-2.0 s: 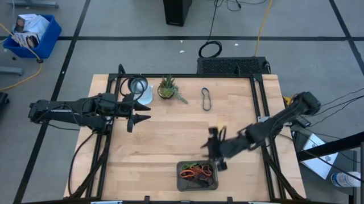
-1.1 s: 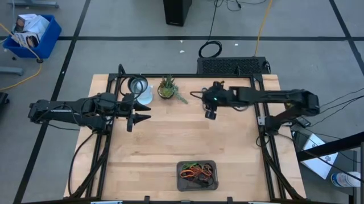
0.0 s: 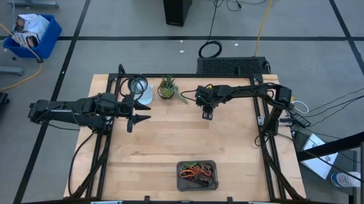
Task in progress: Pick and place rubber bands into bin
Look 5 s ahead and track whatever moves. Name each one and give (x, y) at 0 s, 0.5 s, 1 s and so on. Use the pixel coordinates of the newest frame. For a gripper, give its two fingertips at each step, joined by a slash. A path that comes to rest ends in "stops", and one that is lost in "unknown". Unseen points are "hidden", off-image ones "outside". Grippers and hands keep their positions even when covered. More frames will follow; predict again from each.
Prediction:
blue rubber band: hidden hidden hidden hidden (202, 106) (204, 117) (197, 137) (194, 158) (194, 169) stops
robot's left gripper: (151, 109)/(151, 116) (151, 109)/(151, 117) (151, 109)/(151, 117) (151, 109)/(151, 117) (143, 111)/(141, 120) (120, 107)/(116, 116) (128, 112)/(124, 120) (138, 118)/(134, 125) (141, 113)/(139, 120) stops
robot's right gripper: (205, 109)/(206, 105) (206, 112)/(207, 108) (207, 113)/(207, 110) (201, 106)/(201, 106) (204, 93)/(204, 93) (204, 109)/(204, 109) (195, 137)/(195, 137) (194, 161)/(194, 161) (199, 175)/(199, 175) (200, 176)/(200, 176) (199, 174)/(199, 173)

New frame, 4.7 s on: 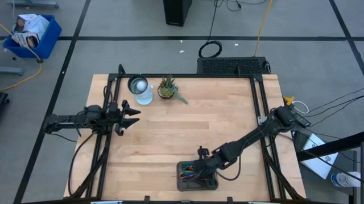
robot's right gripper: (199, 174)/(199, 174) (199, 174)/(198, 173) (197, 170)/(195, 164) (194, 130)/(193, 122) (212, 104)/(213, 97) (225, 103)/(227, 97) (230, 104)/(232, 99) (231, 105)/(233, 100) (229, 107)/(231, 102) stops

